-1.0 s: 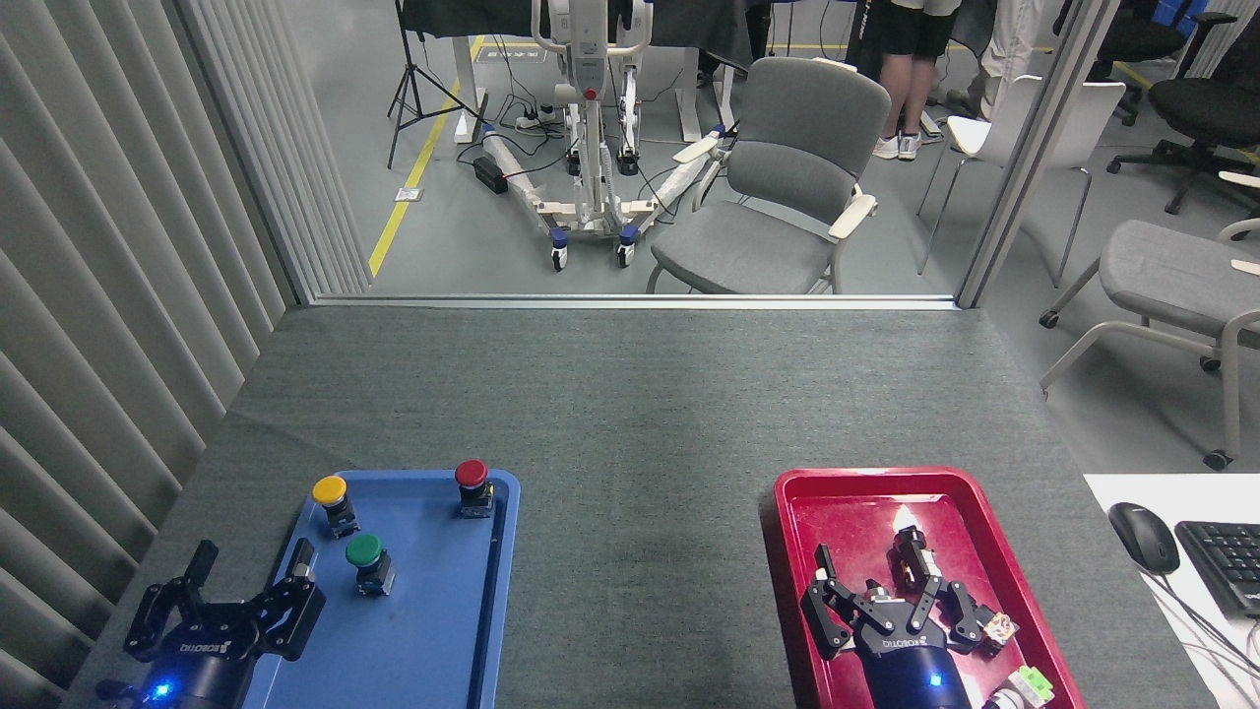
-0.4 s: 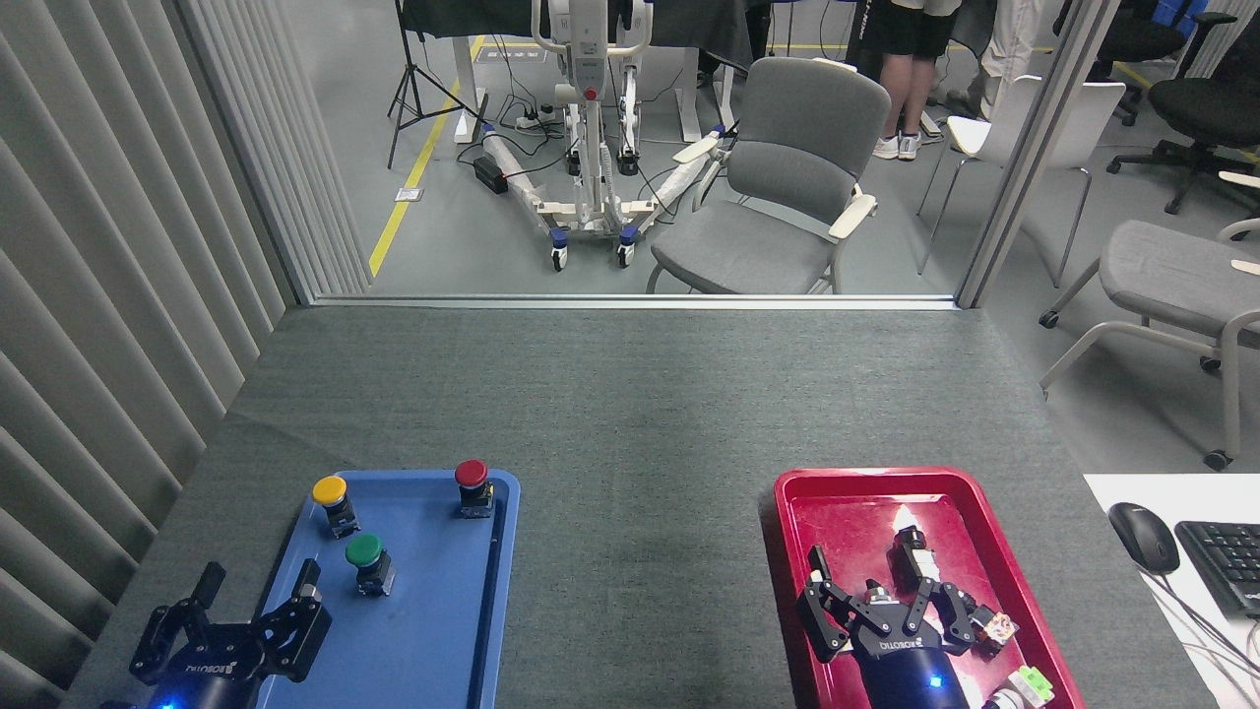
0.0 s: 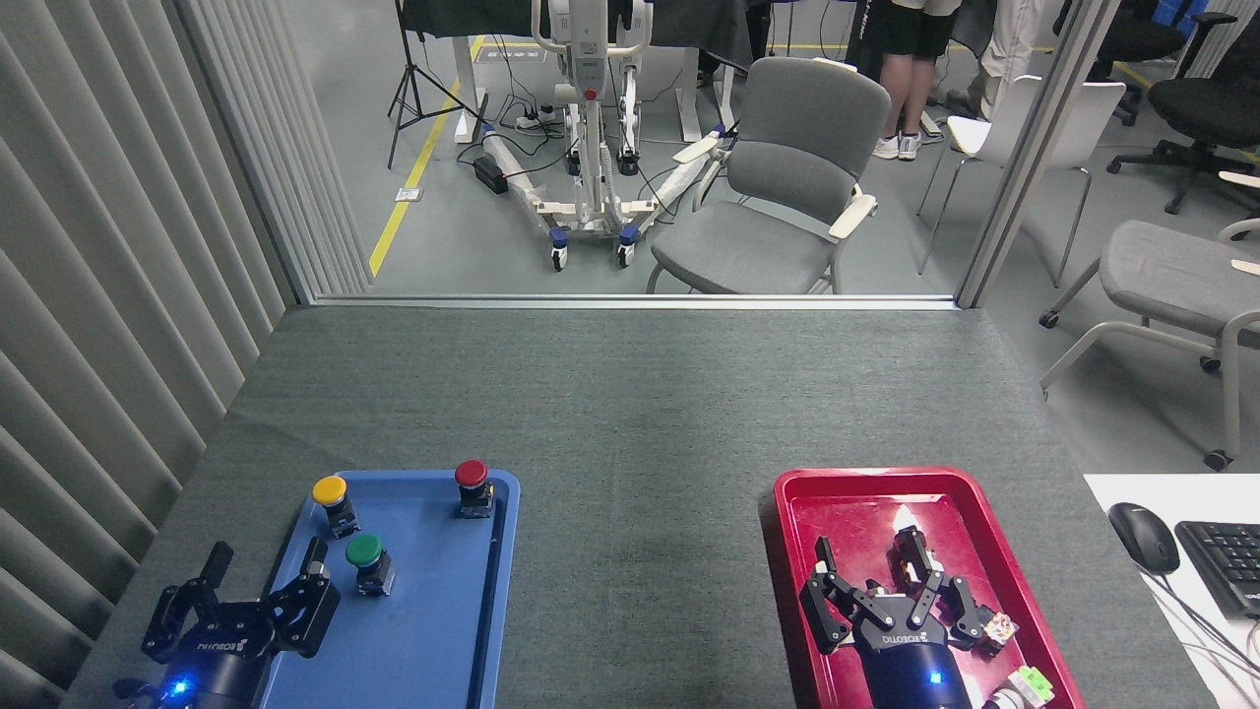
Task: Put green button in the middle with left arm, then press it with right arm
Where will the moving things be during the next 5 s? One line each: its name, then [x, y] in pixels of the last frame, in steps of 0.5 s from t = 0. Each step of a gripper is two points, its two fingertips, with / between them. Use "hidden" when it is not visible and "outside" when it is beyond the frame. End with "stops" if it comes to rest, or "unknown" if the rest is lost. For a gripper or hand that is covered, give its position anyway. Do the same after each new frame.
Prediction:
green push button: [368, 565] [368, 565] [368, 565] [368, 565] [368, 563] [493, 556] [605, 566] [623, 579] [628, 589] [628, 589] hidden
robot's left gripper: [227, 538]/[314, 532] [277, 564]/[359, 565] [310, 563]/[385, 563] [328, 557]/[381, 556] [378, 556]/[378, 556] [510, 543]/[510, 543] [624, 560]/[624, 560] [597, 555]/[655, 594] [585, 536]/[647, 578] [376, 522]/[454, 539] [332, 523]/[413, 534]
robot's right gripper: [907, 538]/[823, 540] [894, 537]/[809, 545] [891, 538]/[806, 547] [891, 540]/[806, 549] [888, 543]/[804, 552] [888, 545]/[803, 553] [890, 544]/[805, 552] [883, 550]/[799, 558] [838, 543]/[761, 554] [671, 521]/[670, 521] [606, 531]/[606, 531]

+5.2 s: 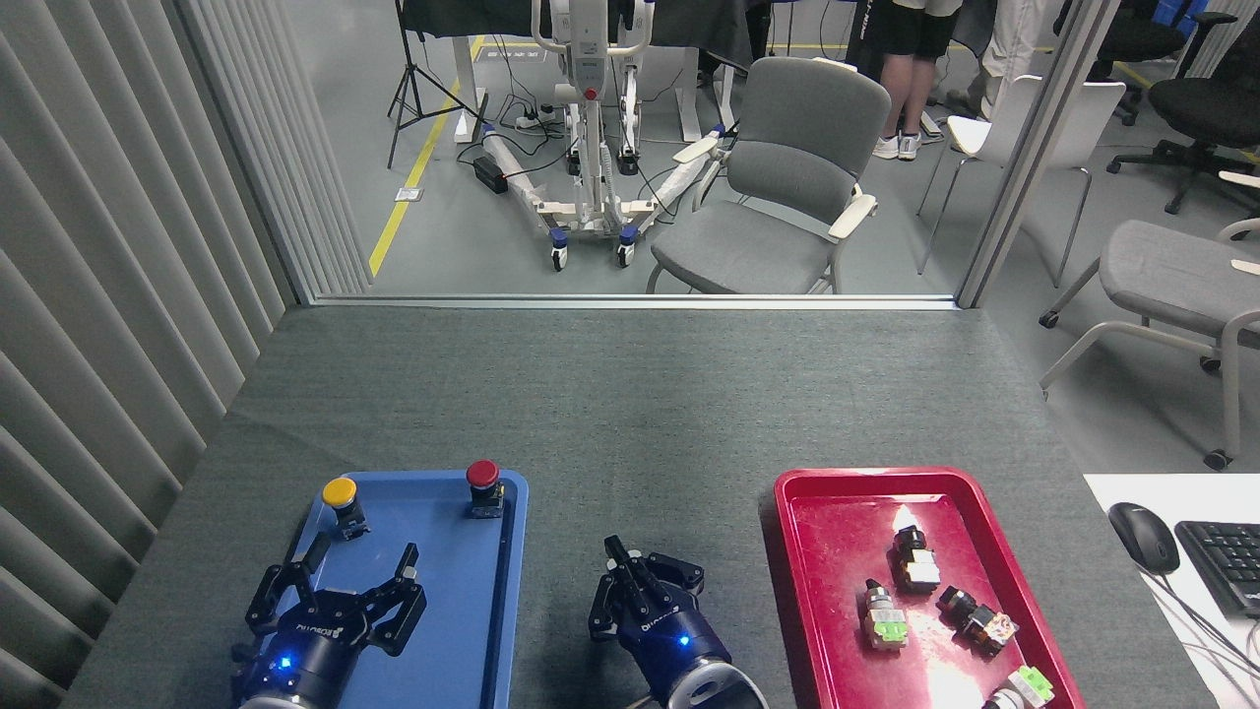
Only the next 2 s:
robot's left gripper: [327, 528]/[408, 538] [320, 533]/[400, 541] [319, 533]/[399, 541] [306, 534]/[387, 540] [278, 534]/[362, 537]
robot's right gripper: [610, 543]/[610, 543] [629, 557]/[614, 563] [704, 503]/[626, 520] [866, 520]/[786, 521] [893, 530]/[808, 530]

